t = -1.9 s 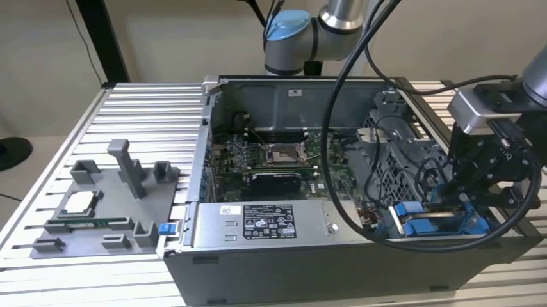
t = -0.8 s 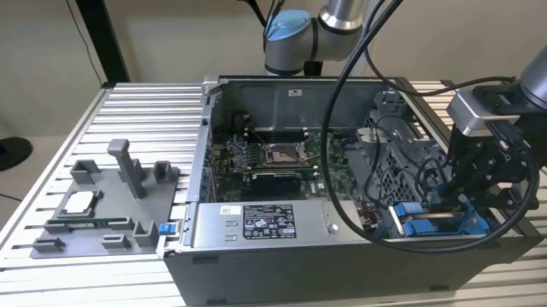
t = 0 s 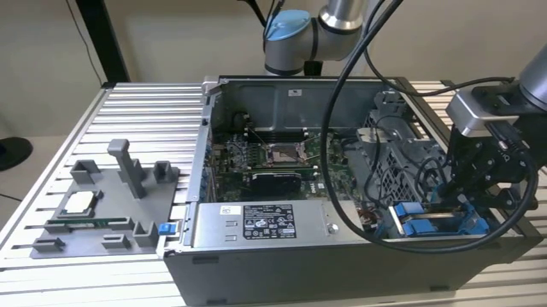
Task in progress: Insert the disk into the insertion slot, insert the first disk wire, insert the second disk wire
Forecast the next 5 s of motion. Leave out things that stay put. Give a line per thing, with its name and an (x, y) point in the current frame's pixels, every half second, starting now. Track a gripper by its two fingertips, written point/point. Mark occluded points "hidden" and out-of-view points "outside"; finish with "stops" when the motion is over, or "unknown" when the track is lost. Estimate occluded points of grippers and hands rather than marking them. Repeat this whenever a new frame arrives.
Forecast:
gripper: (449, 199)/(449, 199) (448, 199)/(448, 199) (449, 199)/(449, 199) (442, 177)/(466, 217) (445, 163)/(477, 216) (450, 155)/(485, 208) (451, 154)/(485, 208) (451, 154)/(485, 208) (458, 154)/(494, 207) (466, 150)/(503, 203) (471, 148)/(509, 201)

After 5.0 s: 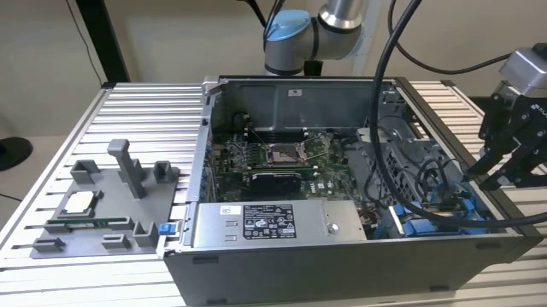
gripper: (471, 148)/(509, 201) (474, 147)/(511, 200) (471, 144)/(506, 197) (470, 145)/(503, 198) (468, 145)/(500, 198) (468, 144)/(498, 198) (468, 144)/(498, 198) (468, 144)/(497, 198) (468, 144)/(496, 198) (467, 142)/(493, 197) (466, 139)/(490, 194)

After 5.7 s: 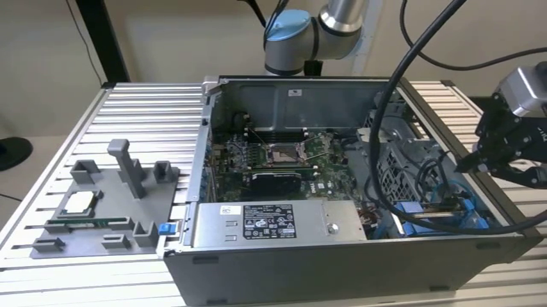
black disk power cable: (435, 166) (435, 163) (434, 159) (431, 156) (428, 154) (424, 156) (422, 157) stops
gripper: (468, 165)/(468, 165) (468, 162)/(468, 162) (471, 152)/(471, 152) (467, 147)/(467, 147) (459, 147)/(459, 147) (450, 150)/(450, 150) (446, 152)/(446, 152) stops

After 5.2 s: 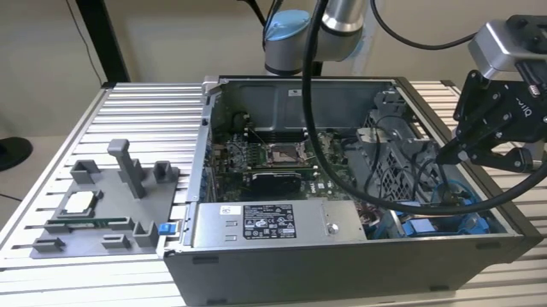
black disk power cable: (422, 160) (421, 162) (421, 164) (420, 166) (420, 168) (422, 170) (423, 172) (424, 174) (425, 176) stops
gripper: (448, 156)/(448, 156) (448, 160)/(448, 160) (446, 165)/(446, 165) (442, 163)/(442, 163) (442, 166)/(442, 166) (445, 172)/(445, 172) (447, 178)/(447, 178) (449, 181)/(449, 181) (449, 183)/(449, 183) (449, 187)/(449, 187) (446, 189)/(446, 189)

